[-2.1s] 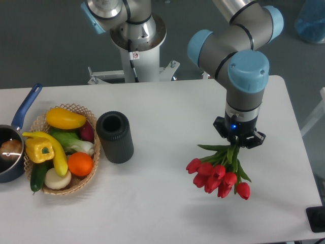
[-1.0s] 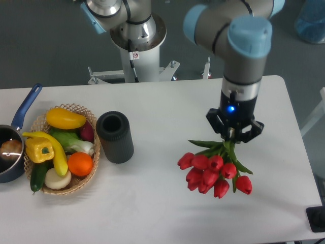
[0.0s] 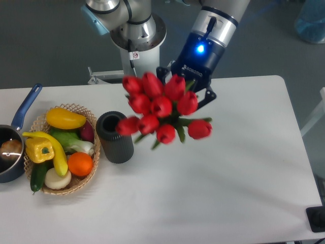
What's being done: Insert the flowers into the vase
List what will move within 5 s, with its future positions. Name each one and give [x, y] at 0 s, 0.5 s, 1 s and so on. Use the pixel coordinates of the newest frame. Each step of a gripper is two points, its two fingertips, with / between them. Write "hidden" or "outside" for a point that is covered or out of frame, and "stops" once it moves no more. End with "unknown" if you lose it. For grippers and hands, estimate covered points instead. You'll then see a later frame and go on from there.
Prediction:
red tulip bouquet: [164, 112] [148, 89] [132, 67] [108, 65] [113, 70] [120, 75] [121, 82] [123, 92] [122, 101] [126, 109] [136, 109]
gripper: [167, 122]/[167, 122] [149, 106]/[149, 106] [129, 100]/[129, 100] [101, 95]/[101, 95] [107, 100]/[107, 100] [114, 105]/[114, 105] [113, 107]/[112, 107] [116, 118]/[115, 117] [116, 124]/[116, 123] [127, 132]/[110, 113] [131, 133]/[110, 109]

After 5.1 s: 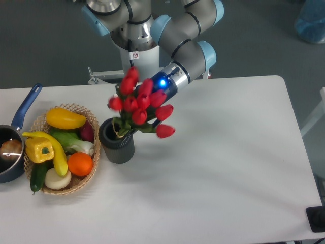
red tulip bouquet: [138, 108] [117, 103] [104, 105] [108, 106] [115, 107] [113, 108] [111, 110] stops
gripper: [131, 133]/[110, 109] [124, 127]/[103, 103] [117, 124]/[97, 99] [122, 128]/[102, 103] [126, 132]/[106, 109] [128, 129]/[107, 106] [136, 120]/[114, 99] [141, 114]/[119, 93] [163, 108]/[139, 90] [215, 104]/[188, 91] [249, 116]/[223, 102]

